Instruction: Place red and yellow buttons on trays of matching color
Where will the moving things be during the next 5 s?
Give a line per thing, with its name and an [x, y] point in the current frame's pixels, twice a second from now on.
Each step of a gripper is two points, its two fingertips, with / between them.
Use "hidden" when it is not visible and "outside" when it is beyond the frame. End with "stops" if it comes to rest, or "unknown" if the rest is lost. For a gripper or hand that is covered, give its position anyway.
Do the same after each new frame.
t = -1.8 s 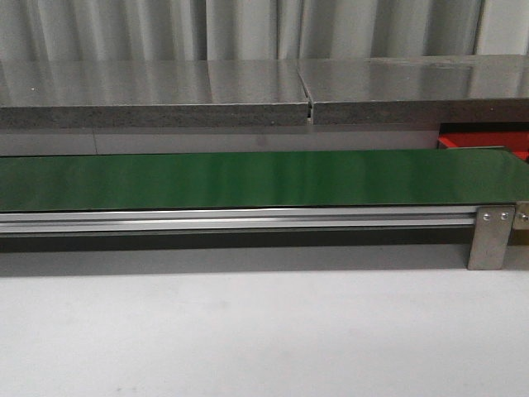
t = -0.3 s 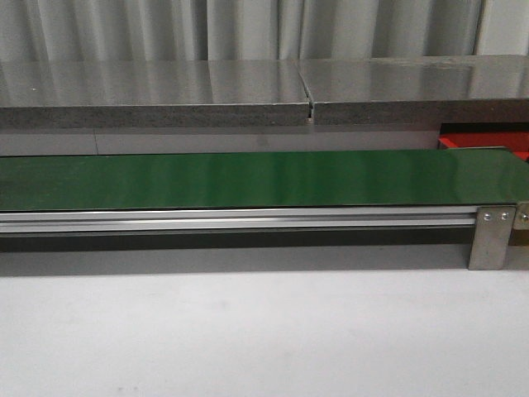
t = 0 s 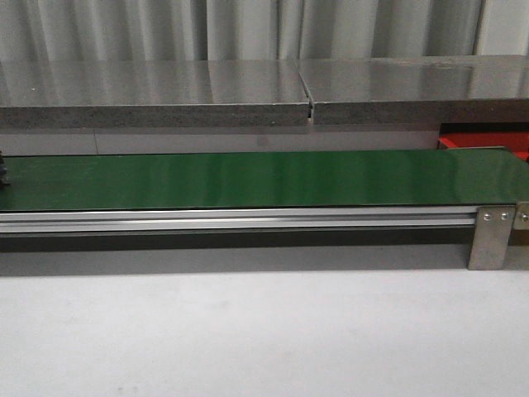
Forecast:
red mushroom push button: [1, 164] [7, 155] [31, 152] [58, 151] [86, 151] [114, 151] [140, 150] [167, 150] [194, 149] [221, 149] [247, 149]

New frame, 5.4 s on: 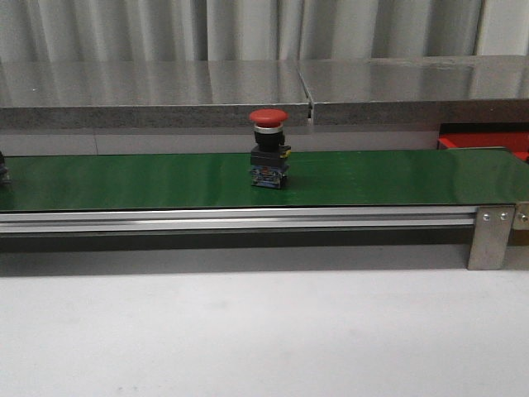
red mushroom push button: [269, 148] [297, 148] [323, 147] [350, 147] [378, 146] [408, 145] [434, 139] [473, 104] hidden hidden hidden
yellow mushroom push button: [1, 163] [10, 153] [32, 151] [58, 151] [85, 150] [114, 150] [143, 149] [171, 149] [196, 148] [222, 148] [249, 147]
robot's right gripper: outside outside outside outside outside [458, 119]/[503, 116] [427, 129]/[466, 125] [455, 99]/[477, 98] outside outside outside

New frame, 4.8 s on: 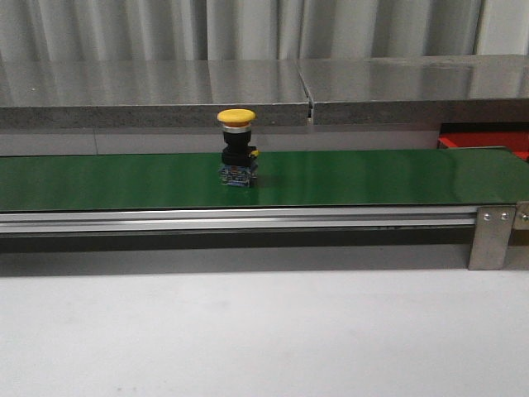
yellow mushroom push button: [238, 147] [264, 147] [293, 146] [321, 146] [349, 145] [378, 145] [405, 145] [427, 140] hidden hidden hidden
robot's right gripper: outside outside outside outside outside [432, 130]/[470, 121] [398, 141]/[436, 128] [410, 142]/[429, 135] [511, 64]/outside outside outside

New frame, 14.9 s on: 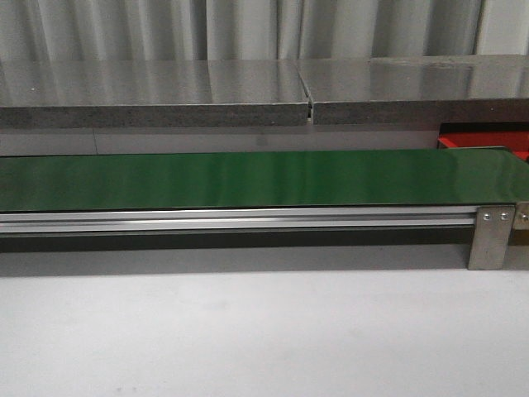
red mushroom push button: hidden hidden hidden hidden hidden [2, 151] [13, 149] [34, 148] [59, 147] [86, 147] [113, 146]

